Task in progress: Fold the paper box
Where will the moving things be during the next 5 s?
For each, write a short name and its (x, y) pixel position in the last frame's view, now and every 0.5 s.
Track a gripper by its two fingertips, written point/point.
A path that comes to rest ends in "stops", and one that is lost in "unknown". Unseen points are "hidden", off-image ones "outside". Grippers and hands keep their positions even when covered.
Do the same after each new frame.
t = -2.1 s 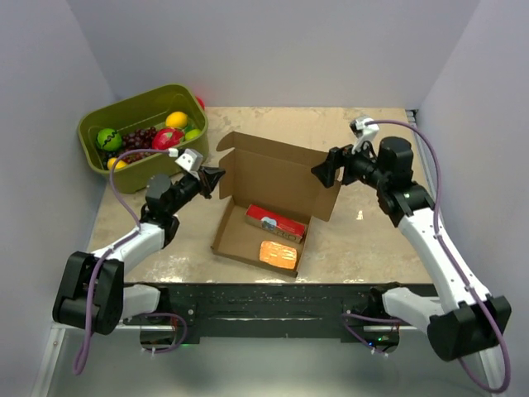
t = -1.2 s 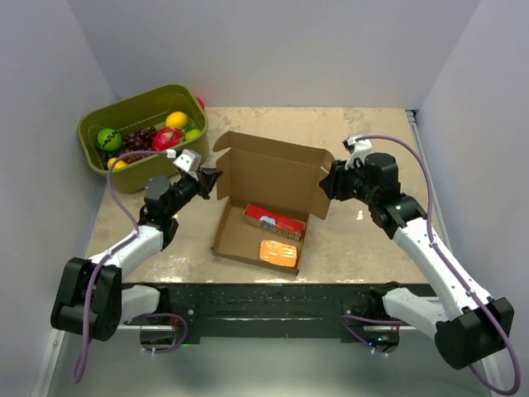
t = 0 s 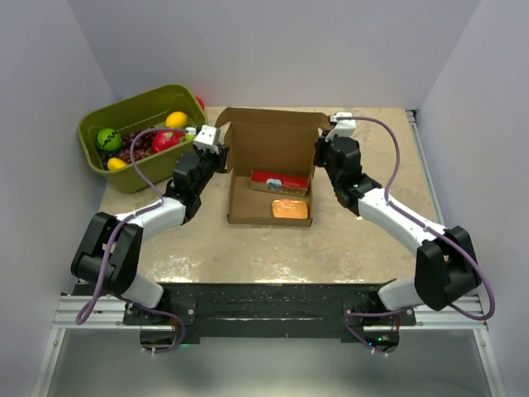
brown cardboard box: (272, 164) (272, 167) (270, 173) (272, 178) (275, 187) (277, 194) stops
robot's left gripper: (229, 146)/(229, 146) (230, 150)/(230, 150) (231, 157)/(231, 157) (234, 163)/(234, 163) (236, 177)/(236, 177) (235, 199)/(236, 199) (219, 199)/(236, 204) (207, 182)/(229, 188) (216, 122)/(235, 128) (239, 146)/(255, 153) (245, 176)/(259, 184)
robot's right gripper: (316, 143)/(316, 143) (315, 147)/(316, 147) (315, 153)/(315, 153) (316, 158)/(317, 158) (317, 169)/(317, 169) (319, 187)/(329, 188) (316, 190)/(341, 193) (335, 179)/(365, 181) (314, 129)/(339, 125) (295, 153)/(313, 150) (292, 176)/(308, 175)

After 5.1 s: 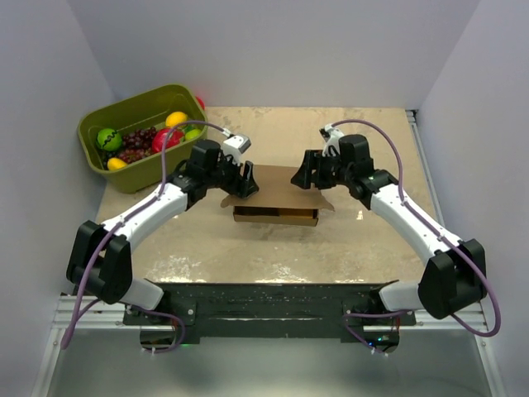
brown cardboard box: (277, 195) (277, 196) (278, 197) (278, 199) (277, 202) (277, 203) (278, 203) (278, 203) (276, 202) (270, 201) (264, 207)
robot's left gripper: (245, 180)/(258, 187) (246, 186)/(259, 194) (245, 191)/(259, 198) (245, 193)/(258, 200) (244, 200)/(257, 207) (244, 201)/(257, 208) (240, 199)/(257, 209) (239, 186)/(258, 197) (226, 181)/(245, 187) (225, 181)/(244, 187) (214, 196)/(234, 196)
robot's right gripper: (292, 180)/(308, 179) (293, 190)/(308, 189) (294, 197)/(309, 197) (294, 201)/(309, 202) (297, 206)/(312, 206) (299, 207)/(315, 208) (299, 206)/(320, 206) (305, 183)/(329, 183) (304, 203)/(325, 207) (299, 201)/(309, 204) (302, 199)/(302, 199)

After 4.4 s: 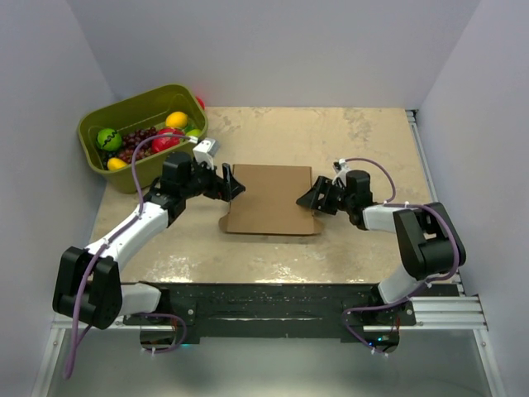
brown cardboard box: (271, 200) (265, 206) (263, 208) (264, 207) (264, 206) (265, 206) (269, 207) (272, 208) (272, 214) (270, 220) (269, 222)
robot's left gripper: (225, 181)/(244, 187) (214, 187)/(234, 189) (213, 205)/(232, 202) (214, 207)/(232, 202) (219, 214)/(234, 208) (231, 214)/(240, 209) (233, 210)/(242, 204) (236, 207)/(243, 200) (232, 214)/(239, 206) (233, 216)/(238, 207) (232, 219)/(237, 210)
robot's right gripper: (298, 202)/(311, 205) (302, 199)/(303, 200) (304, 199)/(304, 199) (305, 199)/(305, 199) (306, 198)/(307, 198) (308, 197)/(308, 197) (309, 197)/(317, 201) (293, 204)/(315, 194) (249, 248)/(267, 220) (245, 253)/(257, 227) (249, 248)/(258, 228)

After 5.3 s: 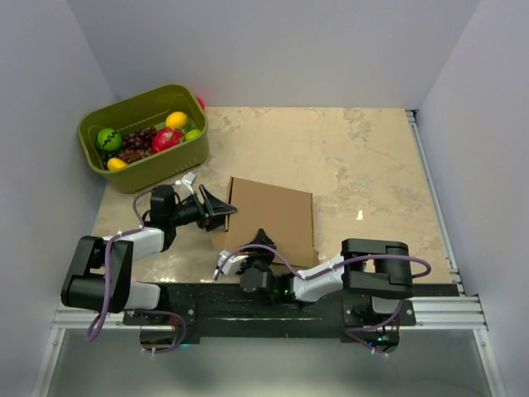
brown cardboard box: (268, 222) (269, 214) (271, 206) (276, 208) (274, 203) (273, 198) (275, 192) (277, 188) (278, 186) stops
robot's left gripper: (232, 218)/(236, 209) (231, 217)/(236, 207) (208, 195)/(222, 193) (189, 186)/(210, 193) (206, 185)/(221, 197) (211, 184)/(225, 189) (229, 162)/(241, 165) (238, 159)/(243, 161) (236, 161)/(247, 164) (224, 148)/(242, 152) (220, 144)/(236, 152)
robot's right gripper: (253, 240)/(259, 229) (258, 237)/(264, 223) (264, 222)/(272, 206) (264, 217)/(270, 200) (256, 206)/(261, 190) (253, 197)/(259, 184) (258, 189)/(265, 175) (262, 179)/(277, 159) (297, 149)/(325, 135) (321, 166)/(352, 159) (326, 179)/(346, 175)

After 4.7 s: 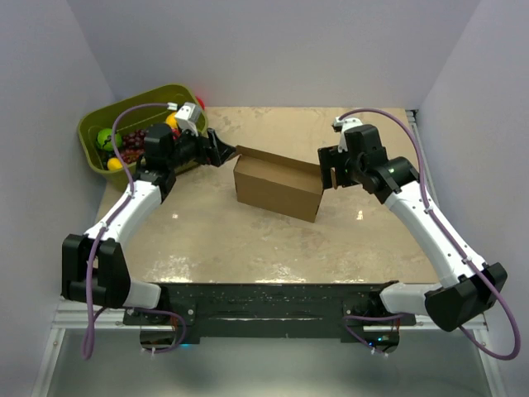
robot's left gripper: (215, 142)/(235, 148) (221, 147)/(237, 156) (233, 153)/(235, 154) (237, 155)/(237, 155) (237, 156)/(237, 156) (237, 156)/(237, 156) stops
robot's right gripper: (324, 178)/(351, 172) (329, 180)/(344, 177) (335, 181)/(336, 181) (333, 179)/(333, 179) (330, 173)/(330, 173) (332, 171)/(332, 171) (333, 170)/(333, 171) (331, 173)/(331, 173) (330, 176)/(331, 176) (328, 177)/(333, 176) (321, 184)/(332, 183)

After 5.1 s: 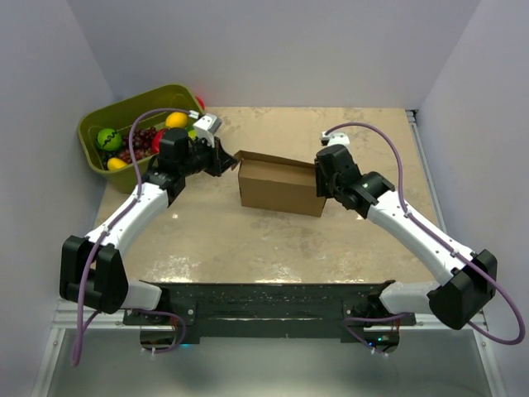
robot's right gripper: (321, 185)/(333, 183) (328, 176)/(339, 175) (333, 174)/(334, 174) (334, 174)/(334, 174) (333, 174)/(334, 174) (326, 171)/(342, 169) (288, 167)/(291, 166) (277, 171)/(279, 170) stops

